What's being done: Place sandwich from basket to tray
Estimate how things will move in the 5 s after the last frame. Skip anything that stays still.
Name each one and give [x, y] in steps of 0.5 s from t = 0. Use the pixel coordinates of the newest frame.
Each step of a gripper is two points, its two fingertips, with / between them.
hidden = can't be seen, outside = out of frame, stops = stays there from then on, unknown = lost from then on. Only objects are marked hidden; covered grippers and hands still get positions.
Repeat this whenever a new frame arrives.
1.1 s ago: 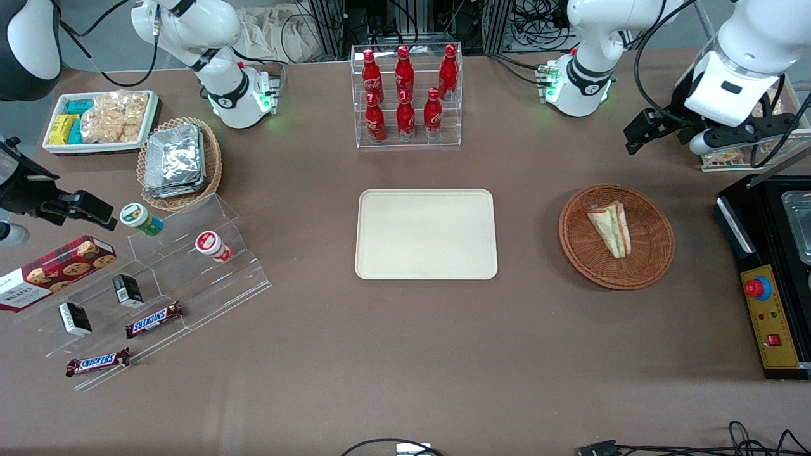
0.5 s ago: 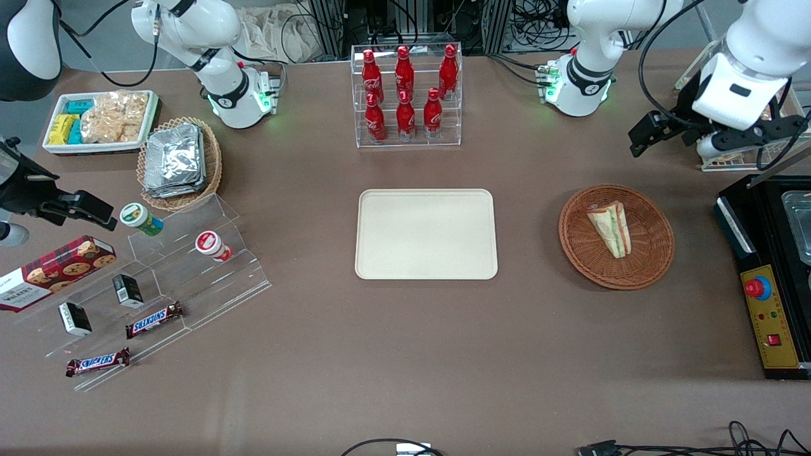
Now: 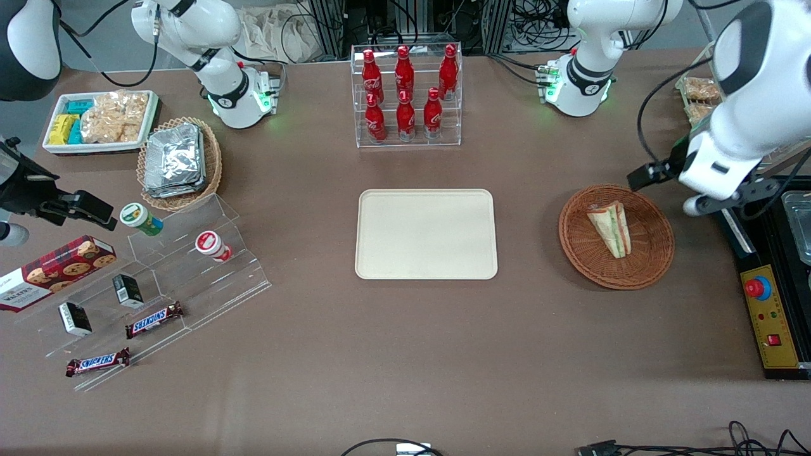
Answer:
wrapped triangular sandwich: [612, 228] [612, 228] [612, 228] [612, 228] [614, 228] [621, 231] [659, 193] [653, 164] [554, 166] [497, 192] [483, 219]
gripper: [634, 186]/[678, 174] [604, 213]/[637, 200] [599, 224]/[629, 210] [596, 229]/[624, 216] [602, 227]/[616, 221] [617, 225]/[623, 222] [662, 185]/[669, 182] [661, 152]/[670, 150] [534, 143]/[542, 141] [491, 172]/[500, 170] [481, 211]/[489, 210]

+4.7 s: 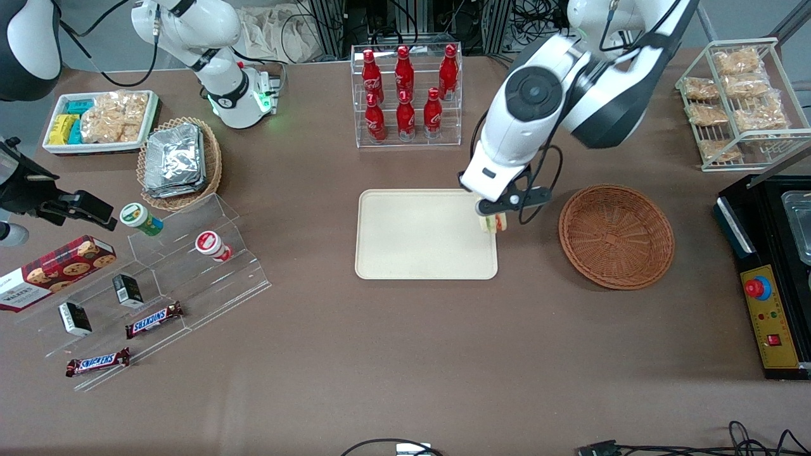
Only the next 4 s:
wrapped triangular sandwich: [490, 208] [478, 226] [474, 230] [470, 234] stops
gripper: [481, 191]/[490, 189] [473, 214]/[480, 213] [465, 219]/[472, 219] [465, 226]/[474, 226] [457, 226]/[482, 226] [455, 228]/[488, 226] [477, 227]/[515, 217] [549, 230]/[595, 217] [640, 197]/[689, 185]

